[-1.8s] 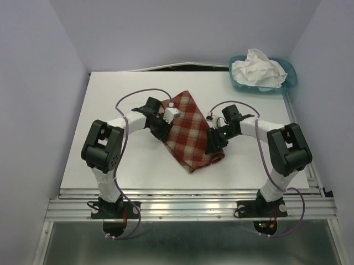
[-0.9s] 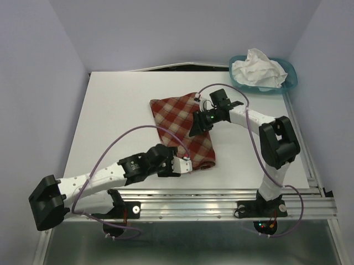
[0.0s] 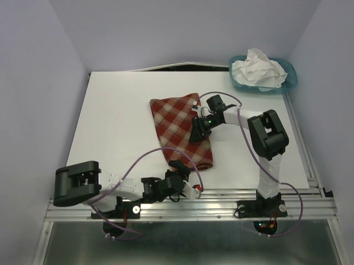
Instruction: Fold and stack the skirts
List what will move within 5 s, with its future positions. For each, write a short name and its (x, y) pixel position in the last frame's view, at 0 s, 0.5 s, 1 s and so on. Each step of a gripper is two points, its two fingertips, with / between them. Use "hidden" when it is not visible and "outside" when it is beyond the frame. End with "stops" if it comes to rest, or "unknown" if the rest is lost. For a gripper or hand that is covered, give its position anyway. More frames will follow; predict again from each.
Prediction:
red plaid skirt: (182, 131) (182, 131) (181, 133) (182, 136) (184, 143) (186, 148) (183, 151) (180, 151) (178, 149) stops
robot's left gripper: (181, 161)/(179, 176) (181, 162)/(181, 169) (183, 161)/(183, 162) (182, 167)/(182, 169) (184, 176)/(184, 178) (188, 171)/(188, 173) (179, 149)/(180, 151) (176, 136)/(176, 138) (172, 132)/(173, 134) stops
robot's right gripper: (190, 142)/(194, 141) (190, 142)/(194, 141) (190, 145)/(194, 144) (191, 147)/(196, 145) (180, 108)/(186, 105) (184, 123)/(187, 120) (187, 132)/(189, 130) (187, 134)/(189, 132) (188, 134)/(189, 132) (188, 134)/(190, 131) (194, 115)/(197, 113)

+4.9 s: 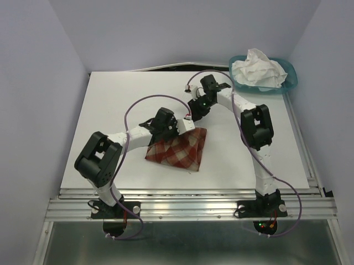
red plaid skirt: (177, 148) (177, 146) (177, 144) (176, 142) (176, 142) (176, 140) (176, 135) (176, 134) (173, 128) (158, 116) (126, 98)
robot's left gripper: (173, 132)/(174, 134) (174, 130)/(175, 132) (174, 126)/(176, 129) (166, 102)/(175, 115) (175, 119)/(179, 123) (173, 128)/(179, 128) (162, 115)/(171, 115) (172, 116)/(187, 125) (169, 137)/(185, 143) (152, 122)/(167, 125) (121, 102)/(135, 106)
robot's right gripper: (193, 121)/(196, 118) (187, 123)/(189, 122) (184, 128)/(186, 127) (195, 110)/(202, 107) (195, 110)/(199, 109) (190, 138)/(194, 139) (193, 130)/(199, 129) (198, 107)/(210, 103) (208, 109)/(222, 106) stops

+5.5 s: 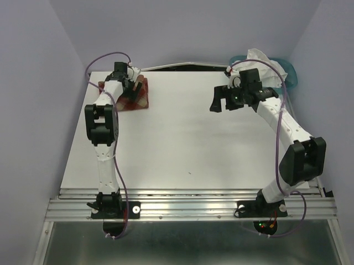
white skirt: (258, 71) (258, 71) (258, 71) (258, 72) (245, 67) (231, 73) (222, 126) (224, 139) (225, 141) (225, 143) (218, 145)
robot's left gripper: (119, 93)/(133, 99) (109, 49)/(130, 61) (127, 92)/(143, 101) (126, 95)/(143, 103) (127, 95)/(144, 102) (129, 93)/(146, 101) (140, 114)/(152, 123) (165, 122)/(174, 133) (165, 121)/(174, 132) (154, 116)/(165, 124) (155, 118)/(166, 124)
robot's right gripper: (211, 108)/(226, 105) (251, 64)/(268, 66) (248, 64)/(264, 66) (256, 65)/(259, 66) (258, 37)/(258, 37) (243, 43)/(243, 43) (227, 117)/(228, 116) (238, 133)/(244, 125) (229, 135)/(229, 134) (197, 155)/(197, 155) (182, 108)/(182, 108)

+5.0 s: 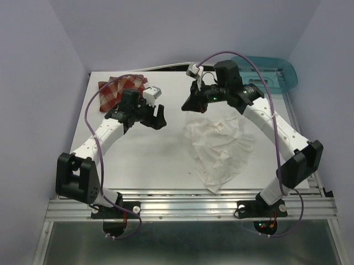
white skirt: (218, 145) (216, 144) (216, 144) (216, 144) (216, 143) (211, 144) (203, 146) (202, 148) (202, 150) (193, 141) (182, 144)
robot's left gripper: (155, 118)/(166, 124) (154, 117)/(166, 122) (160, 118)/(172, 123) (160, 119)/(171, 125) (160, 119)/(171, 125) (159, 119)/(170, 125) (163, 128)/(171, 134) (178, 115)/(188, 126) (210, 110)/(218, 122) (199, 112)/(199, 112) (174, 125)/(174, 125)
robot's right gripper: (182, 108)/(182, 108) (231, 119)/(238, 112) (229, 131)/(240, 129) (241, 139)/(253, 141) (247, 141)/(247, 141) (201, 123)/(201, 123) (180, 144)/(184, 143) (222, 101)/(230, 102) (223, 146)/(228, 148) (225, 146)/(225, 146) (212, 158)/(212, 158)

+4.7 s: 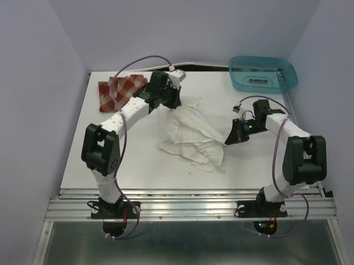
white skirt: (189, 136) (178, 150) (173, 152) (172, 153) (171, 154) (169, 155) (162, 154) (154, 153) (158, 166) stops
robot's left gripper: (181, 104)/(181, 104) (167, 135)/(167, 135) (157, 140)/(157, 140) (156, 141)/(156, 141) (156, 141)/(156, 141) (155, 141)/(155, 141) (146, 139)/(146, 139) (121, 141)/(125, 142) (129, 113)/(134, 116) (166, 128)/(169, 133) (168, 138)/(172, 143)
robot's right gripper: (225, 144)/(225, 144) (206, 168)/(206, 168) (199, 148)/(205, 138) (183, 117)/(188, 116) (170, 136)/(172, 132) (170, 141)/(172, 136) (172, 139)/(172, 139) (174, 141)/(174, 141) (175, 175)/(175, 175) (180, 173)/(180, 173) (184, 172)/(185, 163)

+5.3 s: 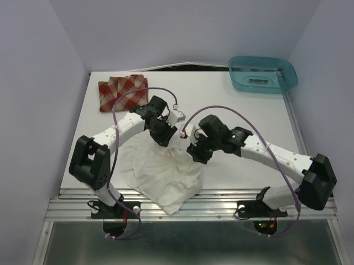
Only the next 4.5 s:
white skirt: (160, 167) (161, 168) (161, 170) (161, 171) (162, 169) (168, 161) (178, 159) stops
robot's left gripper: (163, 141)/(168, 146) (162, 138)/(166, 143) (169, 144)/(173, 150) (165, 146)/(168, 151) (163, 149)/(163, 149) (157, 130)/(157, 130) (153, 148)/(153, 148) (155, 137)/(159, 143) (162, 139)/(165, 145) (165, 140)/(167, 144)
robot's right gripper: (193, 160)/(196, 151) (200, 158)/(206, 151) (195, 162)/(200, 155) (196, 163)/(200, 159) (198, 157)/(198, 157) (213, 138)/(213, 138) (217, 147)/(217, 147) (214, 153)/(214, 153) stops

